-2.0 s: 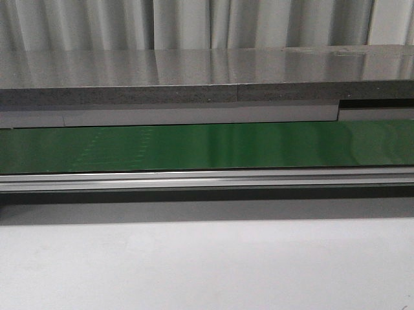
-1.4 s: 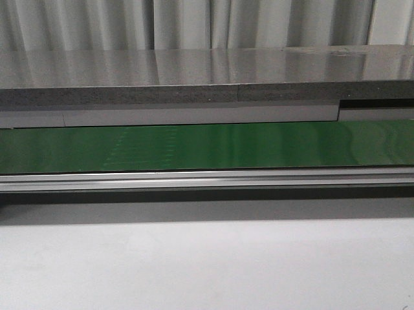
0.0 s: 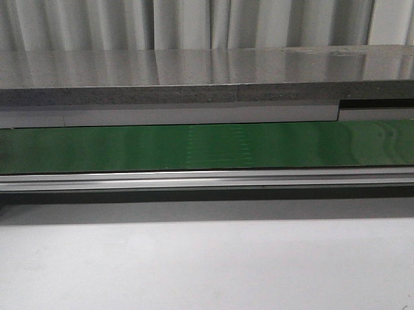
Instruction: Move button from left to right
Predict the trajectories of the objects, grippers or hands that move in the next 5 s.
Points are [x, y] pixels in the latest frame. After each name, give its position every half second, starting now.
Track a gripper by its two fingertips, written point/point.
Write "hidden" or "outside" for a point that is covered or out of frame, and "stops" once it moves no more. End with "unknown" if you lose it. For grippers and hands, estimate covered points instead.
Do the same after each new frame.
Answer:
black push button with yellow cap: hidden hidden hidden [2, 139] [12, 141] [34, 142] [61, 141] [90, 140] [122, 140] [152, 139] [182, 139]

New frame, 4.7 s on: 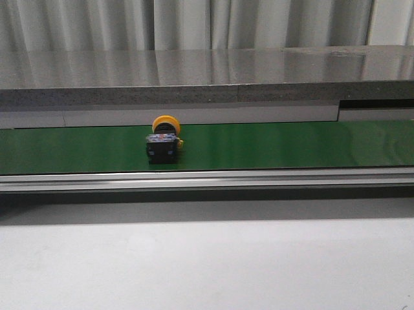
black push button with yellow cap: [164, 139] [193, 138] [222, 138] [253, 137] [283, 136] [312, 135] [340, 127] [384, 88] [413, 70] hidden hidden
robot's right gripper: outside outside outside outside [342, 79]/[393, 86] [303, 111]/[345, 115] [317, 142]/[346, 143] [340, 92]/[368, 90] outside outside outside

